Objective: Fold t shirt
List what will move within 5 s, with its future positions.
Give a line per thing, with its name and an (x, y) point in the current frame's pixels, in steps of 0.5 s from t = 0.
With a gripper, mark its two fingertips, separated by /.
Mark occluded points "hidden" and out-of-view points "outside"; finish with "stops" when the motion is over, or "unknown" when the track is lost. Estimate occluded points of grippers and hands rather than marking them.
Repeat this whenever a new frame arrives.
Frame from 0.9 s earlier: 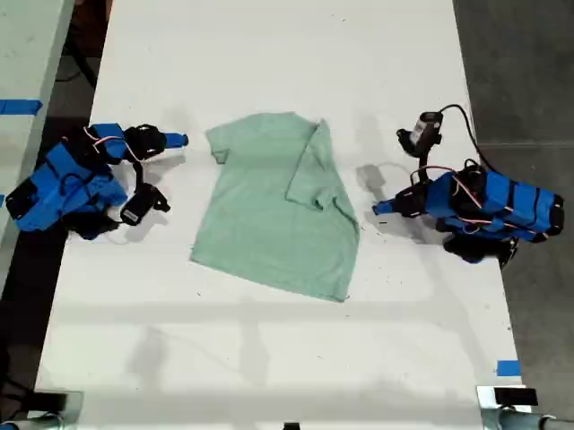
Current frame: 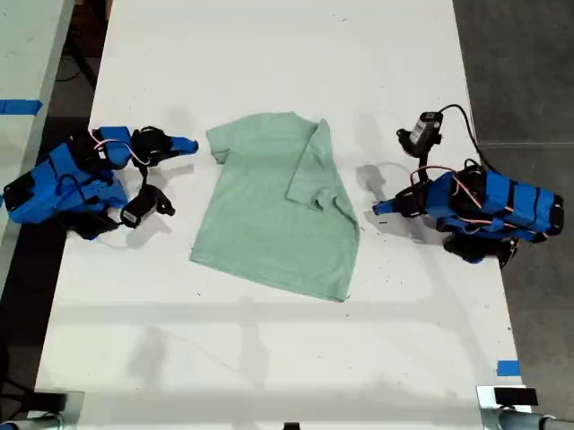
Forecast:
robot's left gripper: (197, 144)/(197, 144) (201, 132)/(220, 129) (212, 121)/(228, 118) (219, 136)/(222, 135) (202, 145)/(203, 145) (242, 127)/(243, 127) (271, 171)/(288, 174) (196, 88)/(196, 87) (202, 146)/(202, 146) (197, 158)/(199, 157) (196, 160)/(198, 159)

